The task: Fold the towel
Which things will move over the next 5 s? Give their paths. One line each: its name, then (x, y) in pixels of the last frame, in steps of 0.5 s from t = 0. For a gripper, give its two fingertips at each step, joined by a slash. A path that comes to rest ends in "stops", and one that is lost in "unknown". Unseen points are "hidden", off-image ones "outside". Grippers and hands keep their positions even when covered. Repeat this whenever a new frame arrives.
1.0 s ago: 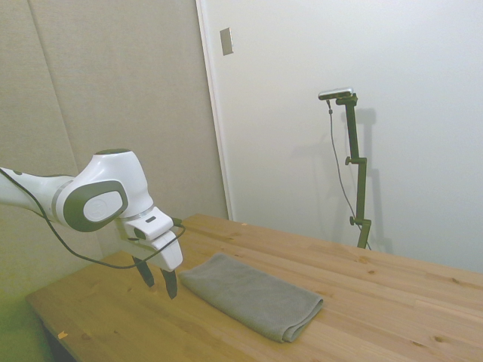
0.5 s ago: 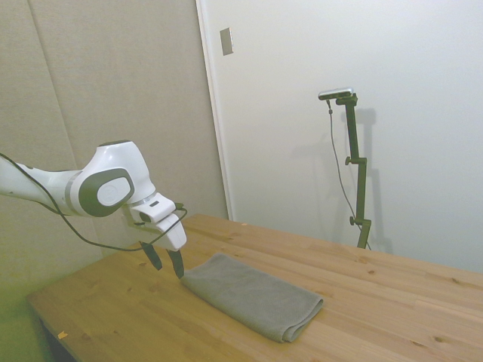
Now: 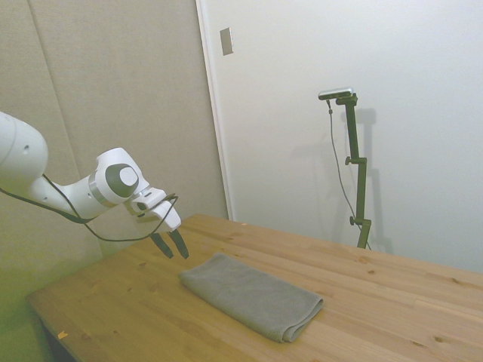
gray towel: (252, 296) (252, 296) (252, 296) (252, 296) (254, 296) (255, 297) (258, 298) (259, 298) (257, 295) (260, 291) (270, 295)
gripper: (186, 256)/(171, 256) (187, 260)/(175, 263) (198, 266)/(186, 270) (205, 267)/(193, 271) (216, 271)/(205, 274) (217, 272)/(205, 275) (212, 275)/(206, 277) (211, 274)/(210, 275) (215, 258)/(215, 258) (233, 249)/(233, 249) (257, 262)/(257, 262)

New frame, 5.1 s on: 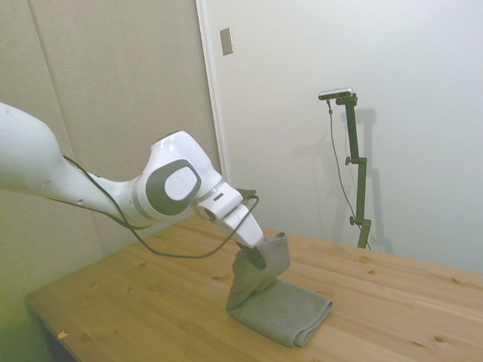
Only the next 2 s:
gray towel: (272, 296) (287, 316) (291, 321) stops
gripper: (265, 271)/(264, 270) (295, 315)/(295, 314) (296, 316)/(293, 313) (260, 286)/(248, 279) (184, 275)/(164, 263)

